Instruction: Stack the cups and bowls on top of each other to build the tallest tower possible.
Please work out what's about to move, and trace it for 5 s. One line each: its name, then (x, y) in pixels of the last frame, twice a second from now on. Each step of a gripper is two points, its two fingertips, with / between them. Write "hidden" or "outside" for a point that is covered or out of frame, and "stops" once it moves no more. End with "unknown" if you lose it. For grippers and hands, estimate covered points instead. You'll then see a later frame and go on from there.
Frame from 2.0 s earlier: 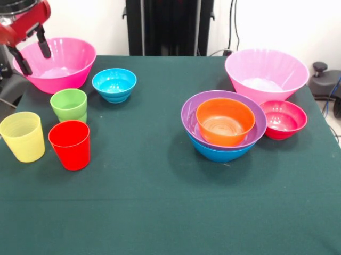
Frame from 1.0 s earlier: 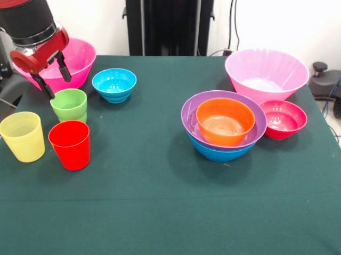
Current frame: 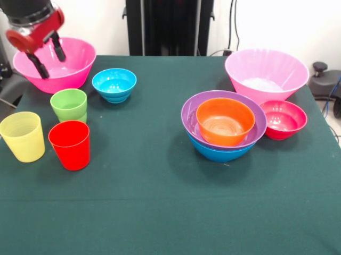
gripper: (67, 64)/(55, 76) (37, 46)/(24, 58) (20, 46)/(7, 57) (53, 35)/(42, 45) (87, 37)/(78, 47) (77, 49)/(66, 59) (68, 54)/(56, 64) (71, 63)/(60, 72) (65, 75)/(54, 85) (66, 82)/(56, 92) (60, 68)/(50, 78)

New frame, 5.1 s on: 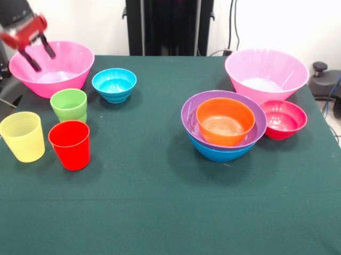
gripper: (58, 61)/(48, 71) (46, 20)/(35, 29) (54, 12)/(44, 21) (68, 17)/(58, 26) (72, 16)/(62, 25) (88, 30)/(79, 39) (106, 48)/(98, 56) (106, 47)/(98, 56) (108, 50)/(100, 59) (108, 50)/(99, 59) (102, 50)/(93, 59)

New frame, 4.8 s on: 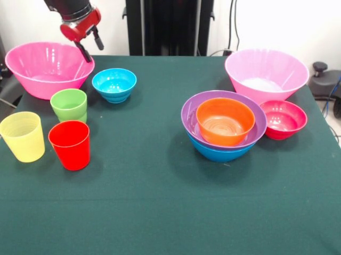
large hot pink bowl: (50, 70) (46, 74) (46, 74) (46, 74) (49, 71) (54, 68) (55, 71) (47, 78) (34, 74) (13, 37) (12, 18)
small blue bowl: (114, 85) (114, 85) (114, 85) (114, 85) (114, 85) (115, 85) (124, 86) stops
gripper: (104, 50)/(96, 59) (98, 49)/(89, 58) (90, 47)/(81, 55) (91, 50)/(81, 59) (100, 60)/(91, 69) (102, 63)/(95, 70) (101, 64)/(96, 69) (91, 62)/(88, 66) (60, 41)/(60, 41) outside outside

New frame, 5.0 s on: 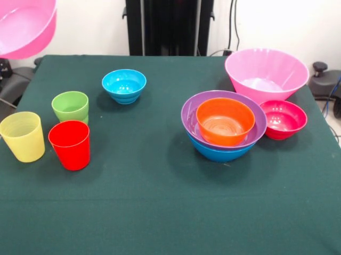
large hot pink bowl: (12, 18) (71, 19) (129, 17) (130, 14) (160, 44) (163, 50) (158, 47) (165, 40) (185, 59) (196, 84) (189, 93)
gripper: outside outside outside outside (189, 4)/(189, 4) (196, 17)/(196, 17) (192, 17)/(192, 17) outside (228, 17)/(228, 17) (238, 51)/(238, 51) (230, 56)/(230, 56)

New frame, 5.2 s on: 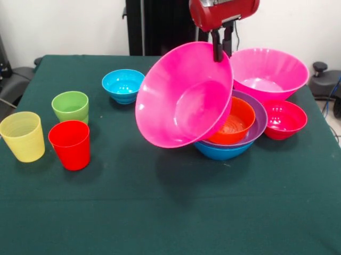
large hot pink bowl: (185, 95) (150, 135) (147, 141) (149, 140) (149, 139) (149, 139) (149, 139) (149, 139) (149, 139) (148, 140) (138, 142)
gripper: (226, 59)/(226, 59) (240, 55)/(220, 62) (249, 54)/(230, 62) (237, 56)/(218, 63) (164, 70)/(143, 76) (134, 82)/(115, 88) (151, 87)/(133, 94) (162, 88)/(144, 96) (163, 89)/(145, 97) (163, 104)/(146, 112) (158, 113)/(158, 114)

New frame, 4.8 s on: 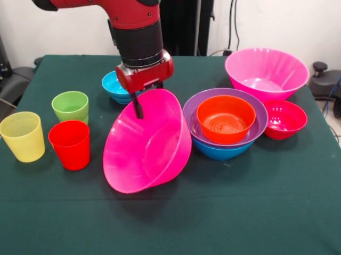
large hot pink bowl: (148, 141) (132, 143) (137, 137) (164, 119) (186, 103) (181, 98) (177, 96) (186, 88) (187, 83) (188, 83) (194, 82)
gripper: (163, 108)/(146, 115) (158, 114)/(158, 114) (163, 114)/(163, 114) (191, 88)/(191, 88) (214, 70)/(214, 70) (213, 66)/(213, 66) (205, 65)/(205, 65) (213, 57)/(213, 57) (219, 52)/(219, 52) (219, 54)/(219, 54) (225, 53)/(225, 53)

